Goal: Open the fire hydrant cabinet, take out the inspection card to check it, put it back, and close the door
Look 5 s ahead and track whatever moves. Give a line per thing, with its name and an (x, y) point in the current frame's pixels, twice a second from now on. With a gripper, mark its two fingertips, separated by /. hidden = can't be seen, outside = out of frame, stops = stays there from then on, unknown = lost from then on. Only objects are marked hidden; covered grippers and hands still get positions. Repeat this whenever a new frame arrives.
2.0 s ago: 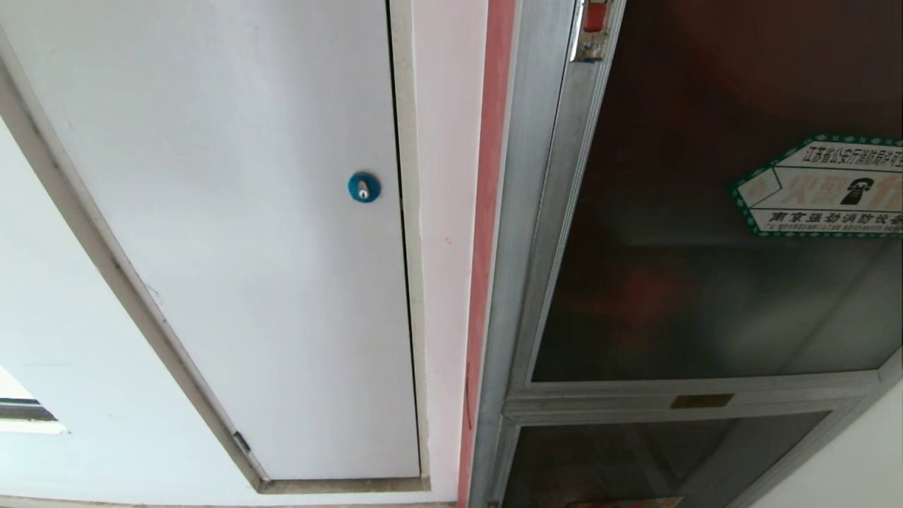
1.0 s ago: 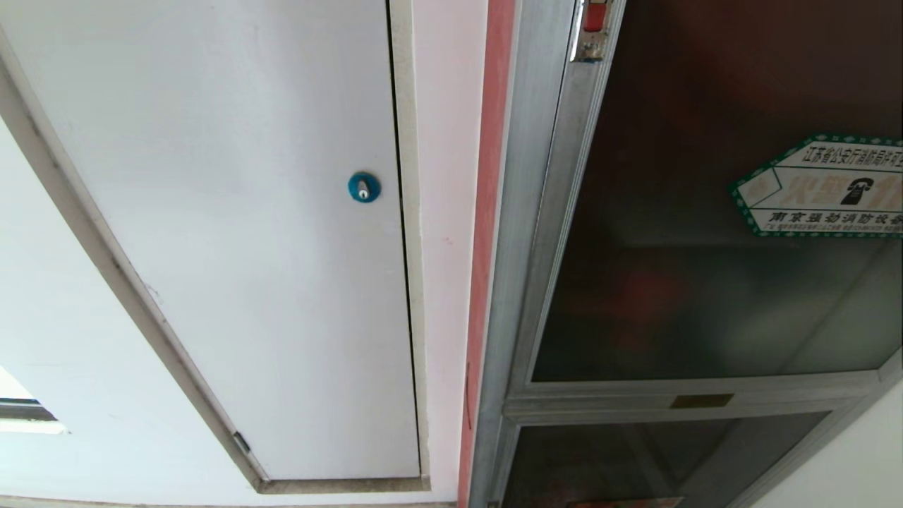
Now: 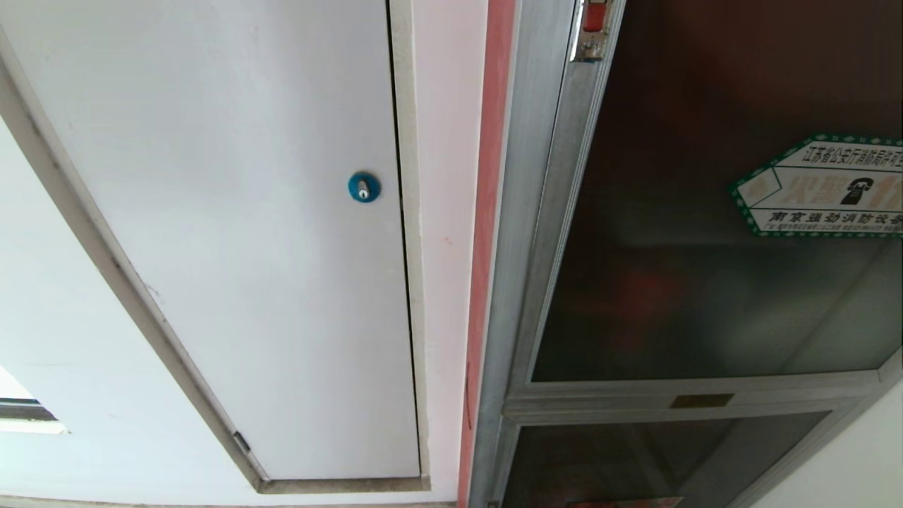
right gripper: outside outside (851, 152)/(851, 147) (756, 127)/(756, 125) (687, 93)/(687, 96) (655, 52)/(655, 57) (612, 34)/(612, 39) (596, 22)/(596, 26) (592, 14)/(592, 19) (586, 10)/(586, 14) (582, 16)/(583, 19)

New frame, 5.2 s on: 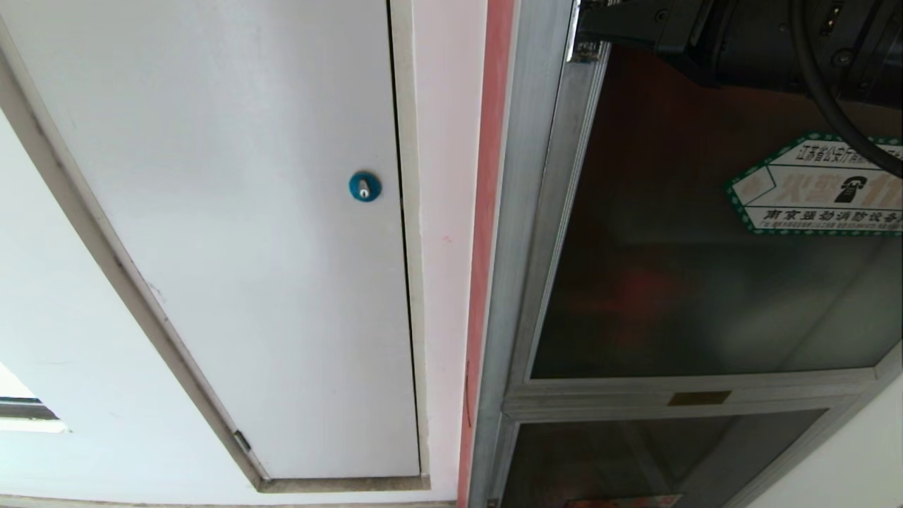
right gripper: (581, 20)/(583, 23) (589, 32)/(592, 33) (605, 43)/(608, 44) (588, 42)/(619, 41) (577, 48)/(624, 47) (571, 61)/(626, 60) (560, 62)/(623, 62) (552, 30)/(616, 30) (543, 16)/(607, 16) (534, 1)/(599, 1) (554, 0)/(582, 0)

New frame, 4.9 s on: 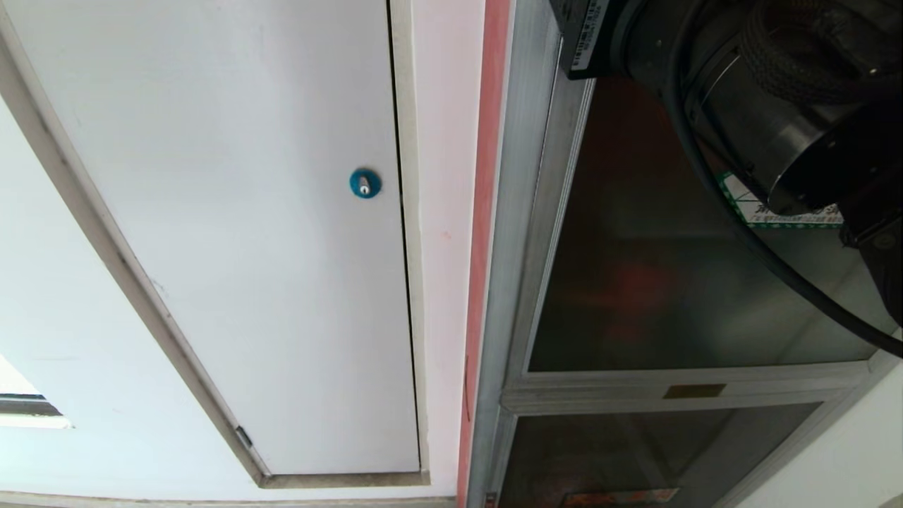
right gripper: (549, 0)/(584, 0) (569, 0)/(577, 0) (571, 0)/(580, 0) (577, 0)/(586, 0) (583, 0)/(592, 0) (589, 0)/(597, 0) (595, 0)/(602, 1) (593, 6)/(599, 7) (569, 27)/(576, 26) (554, 44)/(561, 43) (551, 19)/(567, 19)

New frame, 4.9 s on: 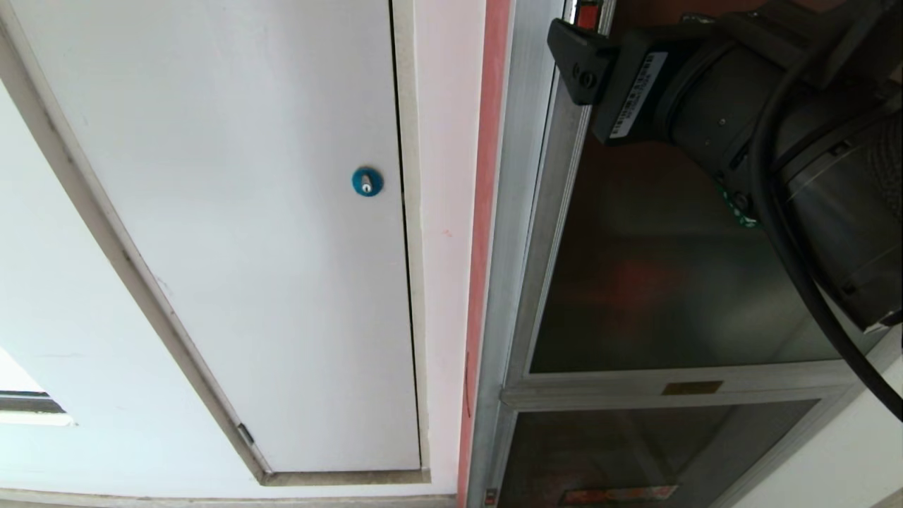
right gripper: (555, 27)/(562, 27) (542, 0)/(581, 0) (538, 0)/(595, 0) (552, 0)/(586, 0) (564, 0)/(578, 0) (571, 0)/(579, 0) (576, 0)/(584, 0) (581, 0)/(589, 0) (588, 0)/(596, 0) (593, 0)/(601, 0) (598, 0)/(606, 0)

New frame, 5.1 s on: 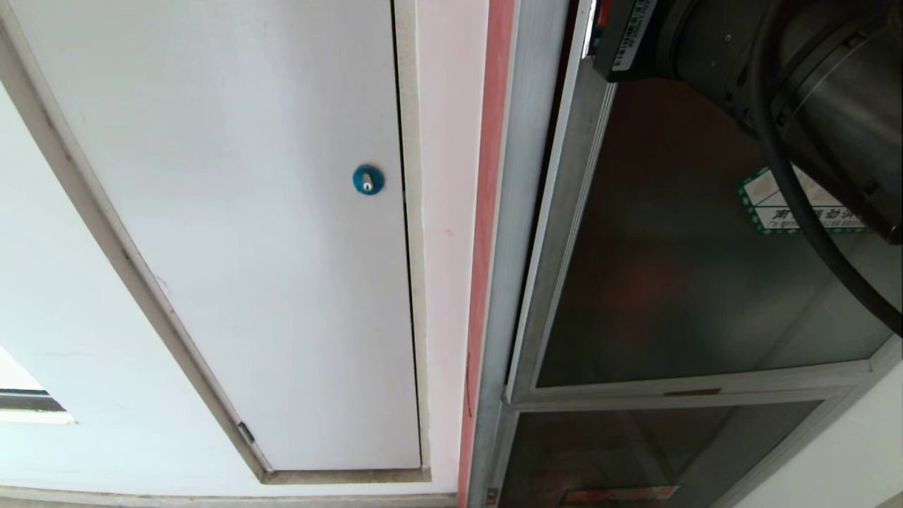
right gripper: (598, 0)/(607, 0) (604, 0)/(613, 0) (611, 0)/(619, 0) (615, 4)/(623, 4) (601, 13)/(610, 12) (603, 42)/(610, 38) (704, 67)/(712, 61) outside outside outside outside

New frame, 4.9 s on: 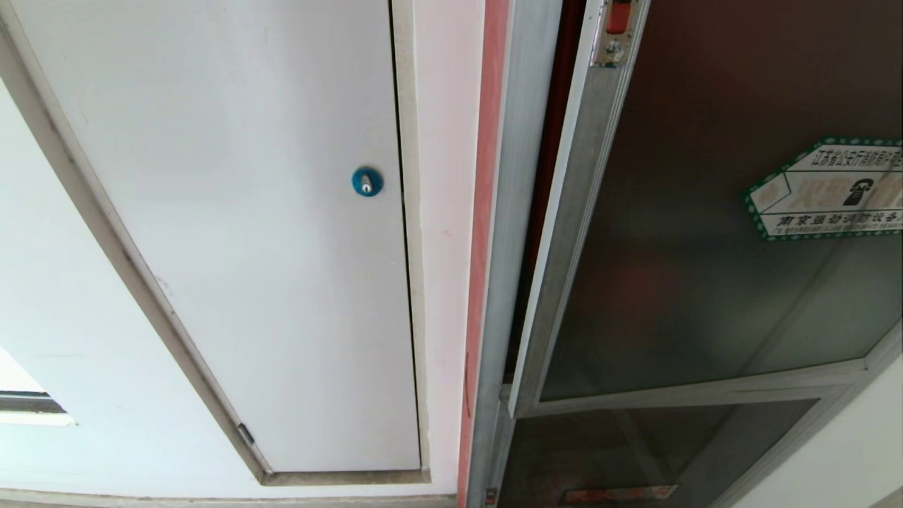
left gripper: outside outside outside outside outside (44, 467)/(37, 462) (261, 344)/(258, 337) (356, 322)/(353, 316) (451, 299)/(449, 295) (519, 282)/(516, 279) (528, 279)/(525, 277)

